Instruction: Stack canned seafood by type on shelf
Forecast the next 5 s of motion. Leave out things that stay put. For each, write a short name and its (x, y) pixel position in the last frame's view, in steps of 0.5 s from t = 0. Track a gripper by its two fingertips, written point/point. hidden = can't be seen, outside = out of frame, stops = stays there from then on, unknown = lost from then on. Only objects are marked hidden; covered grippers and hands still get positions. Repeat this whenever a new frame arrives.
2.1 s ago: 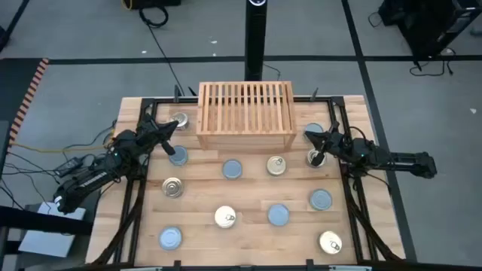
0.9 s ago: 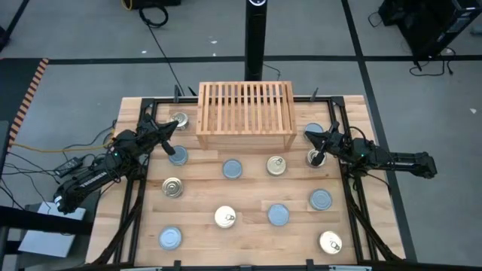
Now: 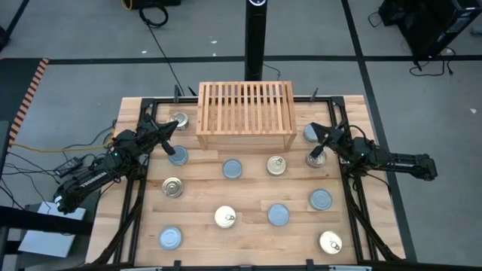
pull-tab can with blue label: (276, 166) (276, 166) (276, 166) (276, 166) (276, 166) (276, 166) (276, 166) (276, 166) (275, 165) (267, 165) (264, 170)
robot's left gripper: (179, 122)/(179, 123) (179, 122)/(179, 123) (179, 122)/(179, 123) (179, 122)/(179, 123) (179, 122)/(179, 123) (179, 122)/(179, 123) (179, 122)/(179, 123) (178, 122)/(179, 122) (177, 120)/(177, 120) (178, 125)/(178, 126) (185, 137)/(186, 138)
robot's right gripper: (310, 124)/(311, 123) (311, 124)/(311, 123) (304, 132)/(304, 132) (298, 138)/(298, 138) (292, 147)/(292, 147) (281, 161)/(281, 160) (275, 169)/(275, 169) (275, 168)/(275, 168) (277, 167)/(277, 167) (266, 168)/(267, 168) (262, 162)/(263, 160)

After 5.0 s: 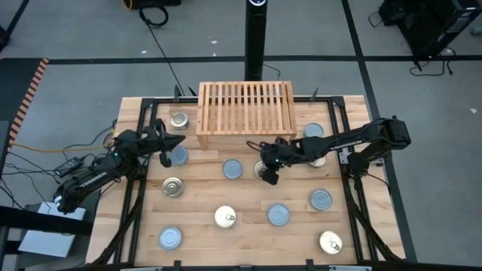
robot's right gripper: (262, 162)/(263, 160) (265, 157)/(266, 154) (263, 175)/(265, 170) (260, 181)/(261, 176) (258, 181)/(259, 176) (260, 180)/(260, 179) (258, 178)/(258, 178) (258, 174)/(258, 174) (261, 163)/(261, 163) (261, 164)/(261, 164) (266, 175)/(267, 170)

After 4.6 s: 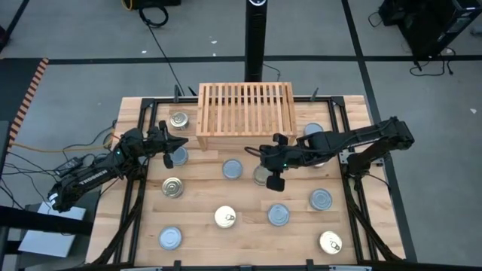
pull-tab can with blue label: (263, 175) (263, 175) (263, 175) (263, 175) (263, 176) (260, 178) (257, 181) stops
robot's left gripper: (188, 140)/(189, 141) (188, 140)/(189, 141) (189, 140)/(189, 141) (189, 142)/(189, 142) (189, 142)/(189, 143) (190, 149)/(190, 150) (194, 153)/(194, 154) (210, 160)/(210, 161) (240, 170)/(240, 170) (254, 173)/(254, 174) (253, 173)/(253, 174)
robot's right gripper: (261, 166)/(261, 166) (266, 177)/(267, 170) (262, 180)/(268, 164) (259, 182)/(265, 164) (261, 184)/(265, 169) (257, 186)/(257, 185) (256, 191)/(256, 190) (266, 188)/(266, 188) (272, 190)/(272, 190) (266, 187)/(266, 187) (263, 184)/(263, 184)

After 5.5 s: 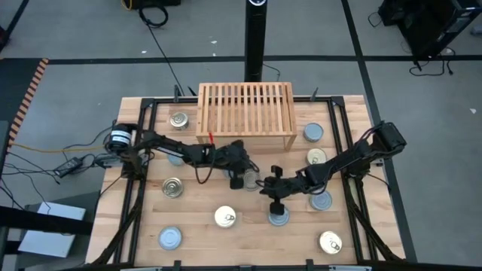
pull-tab can with blue label: (252, 180) (251, 179) (250, 177) (249, 180) (253, 190) (258, 200) (261, 208) (261, 211) stops
robot's left gripper: (253, 166)/(253, 167) (252, 165)/(252, 166) (251, 168)/(251, 168) (251, 170)/(251, 171) (250, 180)/(250, 180) (251, 178)/(251, 179) (251, 184)/(251, 184) (252, 196)/(252, 197) (250, 199)/(250, 200) (249, 210)/(248, 211) (248, 215)/(248, 216)
robot's right gripper: (260, 192)/(260, 192) (254, 190)/(254, 190) (254, 184)/(254, 184) (250, 181)/(250, 181) (252, 174)/(252, 174) (254, 178)/(254, 177) (263, 188)/(263, 181) (269, 206)/(267, 193) (272, 209)/(270, 203) (271, 223)/(271, 222) (273, 226)/(273, 225)

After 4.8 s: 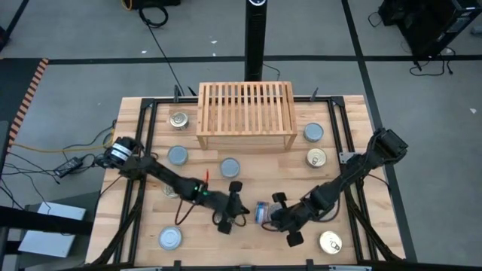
pull-tab can with blue label: (262, 213) (261, 212) (261, 211) (259, 210) (258, 209) (257, 209) (257, 210) (258, 212) (257, 195) (248, 155) (239, 114)
robot's right gripper: (272, 225)/(272, 225) (271, 227)/(271, 226) (263, 221)/(263, 221) (260, 221)/(260, 219) (264, 224)/(258, 210) (263, 217)/(256, 200) (263, 216)/(257, 203) (263, 217)/(259, 207) (266, 195)/(263, 183) (277, 119)/(281, 112) (258, 87)/(260, 85)

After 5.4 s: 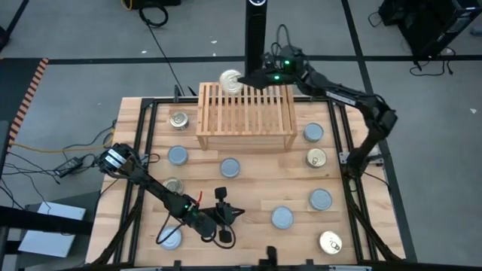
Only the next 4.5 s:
pull-tab can with blue label: (231, 82) (214, 86) (214, 89) stops
robot's left gripper: (244, 210)/(245, 211) (244, 210)/(244, 211) (243, 211)/(244, 212) (236, 191)/(236, 192) (220, 178)/(221, 178) stops
robot's right gripper: (236, 81)/(238, 81) (216, 82)/(220, 81) (217, 87)/(222, 87) (219, 88)/(225, 88) (218, 85)/(224, 86) (219, 89)/(226, 89) (217, 88)/(225, 87) (223, 86)/(226, 82) (227, 94)/(228, 93) (223, 91)/(223, 91)

